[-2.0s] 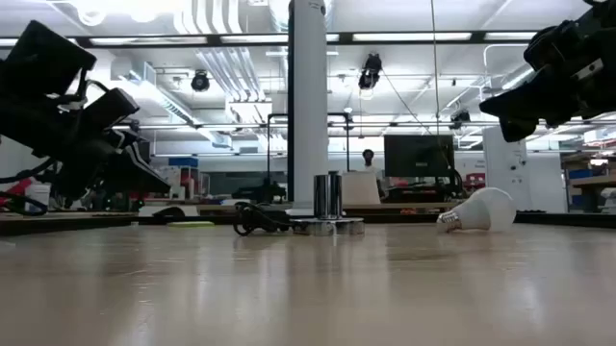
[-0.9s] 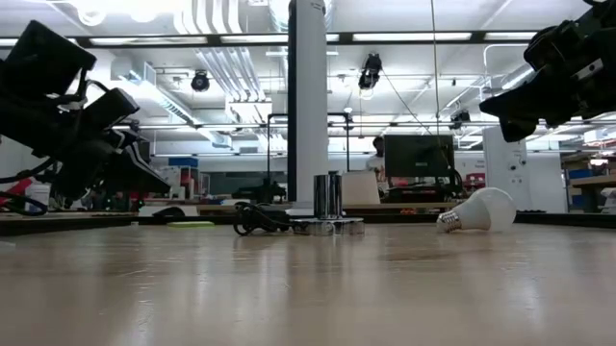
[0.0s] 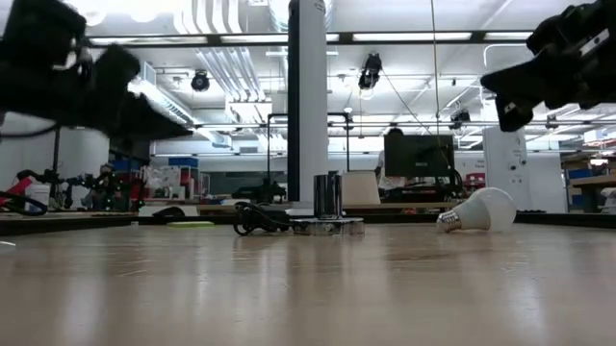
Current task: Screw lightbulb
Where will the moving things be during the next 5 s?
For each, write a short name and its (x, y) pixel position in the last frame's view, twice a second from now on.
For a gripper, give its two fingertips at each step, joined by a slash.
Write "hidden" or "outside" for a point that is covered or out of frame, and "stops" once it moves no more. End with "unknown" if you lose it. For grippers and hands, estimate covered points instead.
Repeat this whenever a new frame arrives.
white light bulb: (480, 211) (480, 211) (480, 211) (480, 211) (480, 211) (480, 211) (480, 211) (480, 211) (480, 211) (458, 210) (436, 210)
robot's left gripper: (193, 128)/(193, 128) (218, 22)/(218, 22) (233, 112)/(233, 112) (205, 198)/(205, 198) (234, 193)/(234, 193) (285, 127)/(285, 127) (327, 100)/(327, 100) (337, 118)/(337, 118) (323, 126)/(323, 126) (314, 117)/(314, 117) (319, 148)/(319, 148)
robot's right gripper: (483, 80)/(483, 80) (472, 76)/(472, 76) (465, 91)/(465, 91) (466, 97)/(466, 97) (462, 133)/(462, 133) (452, 114)/(452, 114) (471, 115)/(473, 119) (490, 146)/(493, 157) (494, 187)/(497, 192) (480, 209)/(482, 210) (457, 220)/(455, 218)

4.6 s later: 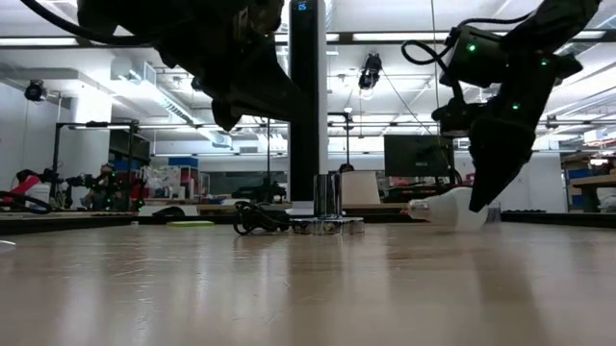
white light bulb: (452, 210) (432, 210) (412, 210) (396, 209) (396, 209) (396, 208) (394, 212) (402, 212) (416, 212) (415, 212) (406, 212)
robot's left gripper: (315, 119)/(315, 119) (321, 151)/(321, 151) (325, 155)/(325, 155) (324, 154)/(324, 154) (342, 205)/(348, 206) (360, 216)/(377, 219) (363, 226)/(376, 228) (362, 221)/(371, 225) (374, 142)/(375, 142) (386, 189)/(398, 192) (378, 231)/(402, 242)
robot's right gripper: (475, 210)/(476, 211) (453, 223)/(451, 220) (418, 215)/(413, 211) (424, 209)/(412, 211) (423, 198)/(417, 209) (424, 199)/(419, 211) (424, 198)/(418, 210) (441, 172)/(434, 187) (452, 74)/(431, 98) (473, 130)/(452, 148) (476, 180)/(456, 191)

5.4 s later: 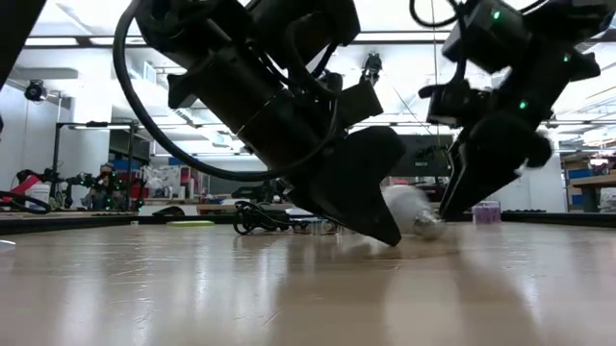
white light bulb: (407, 211) (383, 210) (378, 210) (378, 210) (379, 210) (357, 151) (330, 77) (316, 118) (316, 132) (317, 136) (319, 148)
robot's left gripper: (371, 232)/(397, 241) (369, 230)/(396, 236) (364, 235)/(390, 241) (364, 234)/(391, 241) (373, 238)/(398, 240) (327, 118)/(332, 109) (283, 50)/(291, 47) (274, 58)/(282, 55) (281, 63)/(287, 61) (278, 97)/(282, 98) (289, 133)/(293, 135)
robot's right gripper: (448, 214)/(443, 210) (444, 217)/(441, 212) (421, 207)/(413, 199) (412, 229)/(399, 216) (394, 234)/(385, 225) (389, 197)/(382, 198) (322, 76)/(320, 84) (313, 133)/(313, 138) (312, 146)/(314, 148) (313, 152)/(316, 153) (314, 165)/(316, 167)

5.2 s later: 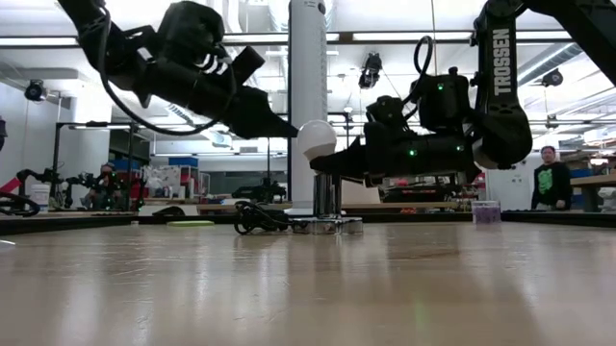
robot's left gripper: (294, 133)/(299, 136) (299, 130)/(304, 133) (301, 127)/(305, 129) (300, 128)/(305, 130) (295, 130)/(300, 133) (286, 123)/(286, 122) (292, 126)/(292, 126) (309, 138)/(309, 138) (310, 141)/(310, 141) (286, 154)/(286, 154) (302, 132)/(302, 132)
robot's right gripper: (314, 167)/(316, 169) (313, 166)/(318, 171) (314, 162)/(318, 168) (325, 158)/(328, 164) (350, 170)/(351, 176) (362, 139)/(364, 141) (350, 143)/(350, 143) (347, 140)/(347, 140) (352, 146)/(352, 146) (360, 158)/(360, 158) (354, 150)/(354, 150)

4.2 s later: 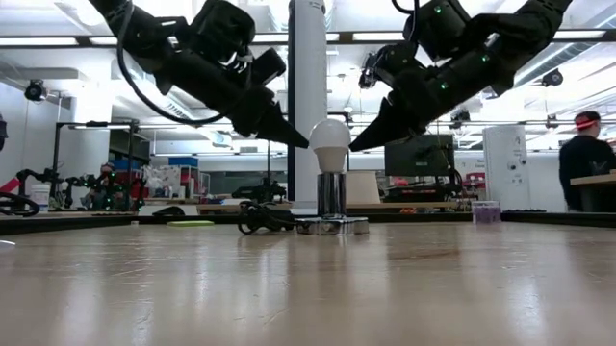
robot's left gripper: (308, 145)/(308, 145) (300, 127)/(300, 127) (306, 139)/(306, 139) (304, 126)/(304, 126) (310, 134)/(310, 134) (295, 125)/(295, 125) (307, 132)/(307, 132) (310, 138)/(310, 138) (300, 152)/(300, 152) (302, 135)/(302, 135) (300, 149)/(300, 149)

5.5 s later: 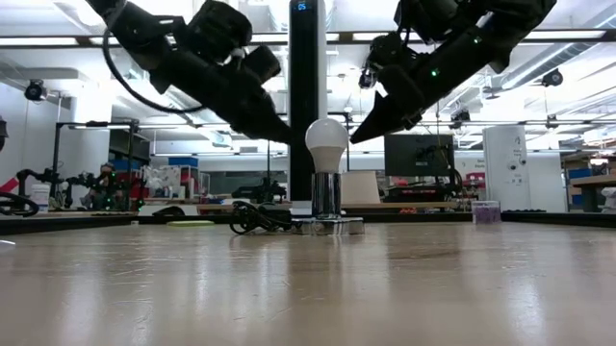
robot's left gripper: (302, 142)/(302, 142) (294, 155)/(294, 155) (306, 136)/(306, 136) (295, 153)/(295, 153) (307, 132)/(307, 132) (296, 150)/(296, 150) (307, 131)/(307, 131) (296, 145)/(296, 145) (307, 142)/(307, 142) stops
robot's right gripper: (353, 139)/(353, 139) (357, 144)/(357, 144) (351, 137)/(351, 137) (356, 143)/(356, 143) (353, 140)/(353, 140) (358, 147)/(358, 147) (351, 139)/(351, 139) (359, 148)/(359, 148) (352, 140)/(352, 140) (362, 152)/(362, 152) (354, 141)/(354, 141)

